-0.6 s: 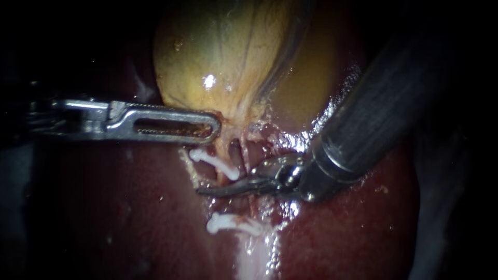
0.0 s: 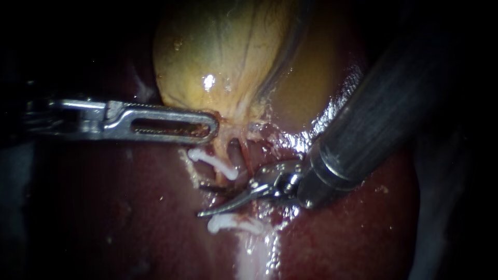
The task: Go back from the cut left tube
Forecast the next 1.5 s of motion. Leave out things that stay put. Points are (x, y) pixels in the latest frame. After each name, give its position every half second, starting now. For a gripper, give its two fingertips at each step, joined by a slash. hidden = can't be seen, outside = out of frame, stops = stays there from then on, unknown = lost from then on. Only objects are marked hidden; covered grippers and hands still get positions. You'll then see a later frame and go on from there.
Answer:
right gripper: (199, 186)/(197, 215) (213, 190)/(211, 219) (253, 178)/(256, 213) (284, 153)/(295, 194)

